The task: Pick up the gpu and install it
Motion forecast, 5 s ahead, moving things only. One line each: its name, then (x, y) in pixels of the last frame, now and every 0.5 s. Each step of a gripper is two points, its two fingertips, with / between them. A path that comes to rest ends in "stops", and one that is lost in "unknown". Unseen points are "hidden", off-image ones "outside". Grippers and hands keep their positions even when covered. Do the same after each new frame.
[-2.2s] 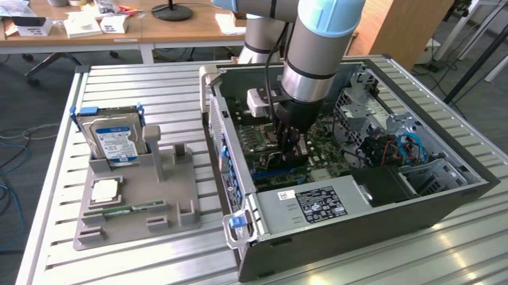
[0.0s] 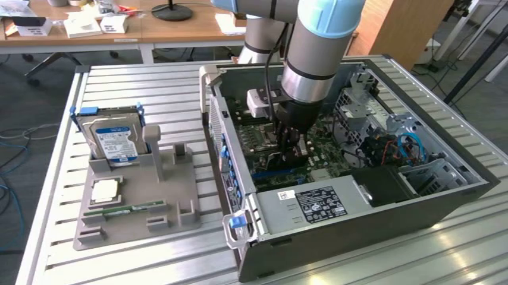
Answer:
gripper: (278, 157)/(280, 163) (278, 157)/(280, 163) (277, 156)/(281, 164) (277, 154)/(282, 165) (277, 154)/(282, 165) (277, 154)/(282, 165) (277, 152)/(282, 163) (278, 149)/(283, 160) (279, 144)/(284, 156) (281, 139)/(286, 151) (283, 133)/(288, 145)

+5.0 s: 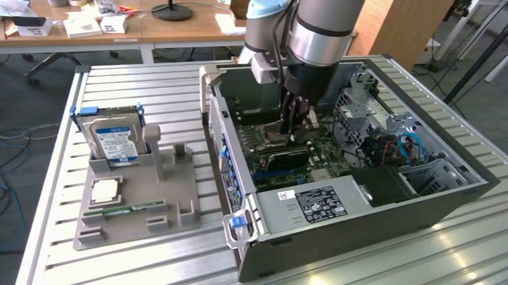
gripper: (283, 133)/(288, 145) (284, 127)/(290, 139) (286, 121)/(292, 132) (287, 115)/(293, 127) (288, 115)/(294, 126) (288, 115)/(294, 126) (288, 115)/(293, 126) (289, 119)/(291, 123) (290, 121)/(290, 121) (290, 124)/(290, 124) (289, 127)/(289, 127)

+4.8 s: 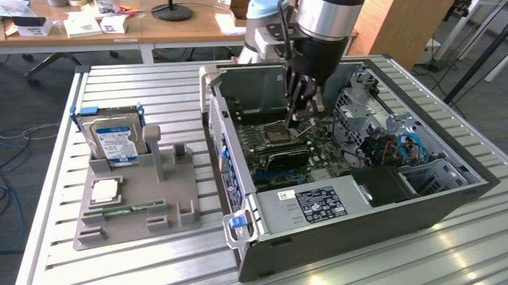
gripper: (289, 126)/(289, 126) (288, 129)/(288, 129) (287, 133)/(287, 133) (286, 136)/(286, 136) (285, 139)/(285, 139) (284, 143)/(284, 143) (283, 146)/(283, 146) stops

